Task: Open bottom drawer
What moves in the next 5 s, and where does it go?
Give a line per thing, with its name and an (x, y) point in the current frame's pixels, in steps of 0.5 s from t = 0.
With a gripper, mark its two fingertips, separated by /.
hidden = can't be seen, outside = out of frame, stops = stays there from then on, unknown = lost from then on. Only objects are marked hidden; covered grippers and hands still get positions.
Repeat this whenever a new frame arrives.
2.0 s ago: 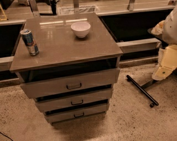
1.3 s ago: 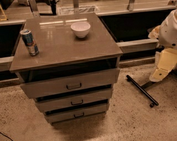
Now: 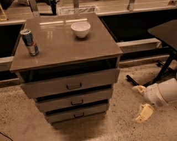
white gripper with yellow fingers: (133, 88)/(136, 121) (127, 94)/(128, 126) (119, 104)/(117, 135) (118, 100)/(116, 131) (111, 99)/(111, 128) (105, 101)/(109, 127) (104, 101)/(109, 126) (100, 103)/(106, 127) (97, 105)/(104, 128) (96, 104)/(102, 126) (96, 104)/(101, 124)

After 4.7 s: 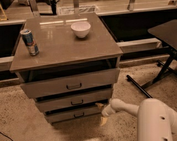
gray drawer with black handle: (77, 112) (77, 113) (77, 113) (77, 113) (77, 115) (78, 117) (78, 118) stops
white gripper with yellow fingers: (96, 104)/(101, 126) (96, 104)/(100, 123) (97, 104)/(100, 121) (98, 106)/(100, 121) (98, 110)/(102, 125) (98, 114)/(105, 130) (99, 119)/(105, 132) (99, 118)/(105, 133) (97, 108)/(105, 132) (94, 108)/(101, 132) (94, 112)/(99, 131)

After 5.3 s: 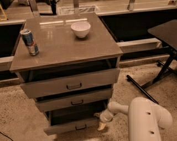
gray drawer with black handle: (78, 119) (79, 121) (79, 123) (80, 125) (80, 125) (80, 125) (80, 125) (80, 126) (80, 128) stops
white gripper with yellow fingers: (94, 115)/(98, 130) (96, 121)/(99, 131) (98, 127)/(101, 132) (99, 128)/(102, 133) (96, 124)/(98, 128) (93, 124)/(95, 126) (92, 127)/(93, 128) (93, 130)/(94, 131) (95, 134)/(96, 135) (95, 134)/(96, 135) (92, 127)/(93, 129)

